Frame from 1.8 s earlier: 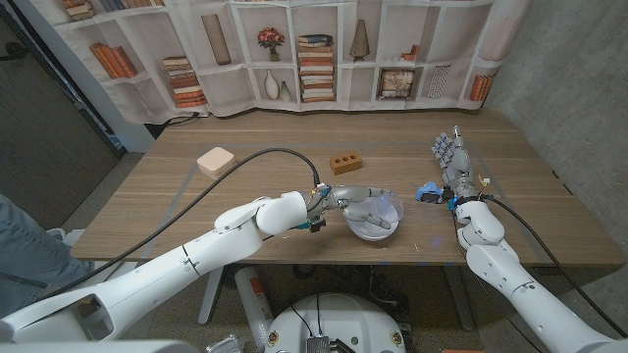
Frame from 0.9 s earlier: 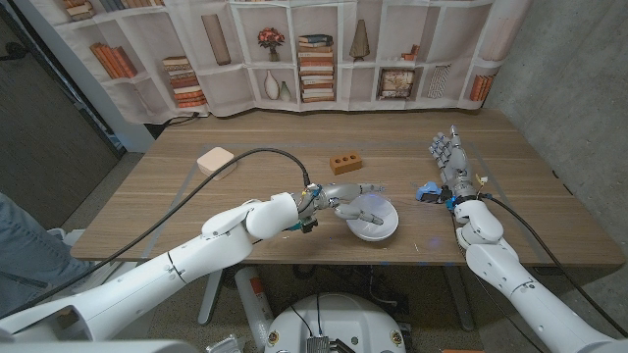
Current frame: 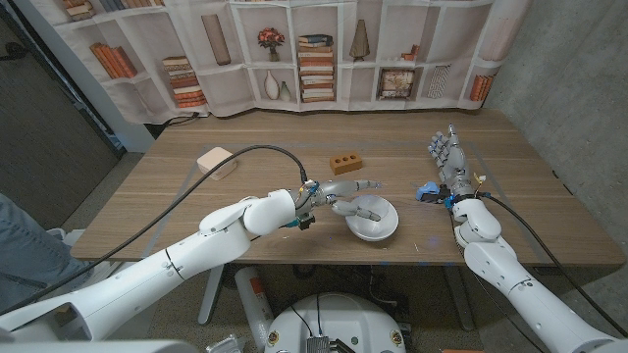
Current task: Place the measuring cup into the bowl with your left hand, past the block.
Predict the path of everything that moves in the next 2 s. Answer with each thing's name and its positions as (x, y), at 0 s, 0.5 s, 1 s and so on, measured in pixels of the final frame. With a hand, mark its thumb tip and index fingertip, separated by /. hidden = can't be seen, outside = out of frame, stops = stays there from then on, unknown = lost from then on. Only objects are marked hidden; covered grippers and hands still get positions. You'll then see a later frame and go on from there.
left robot hand: (380, 219)/(381, 184) (380, 215)/(381, 180) (380, 207)/(380, 173) (379, 196)/(377, 166) (378, 184)/(375, 160)

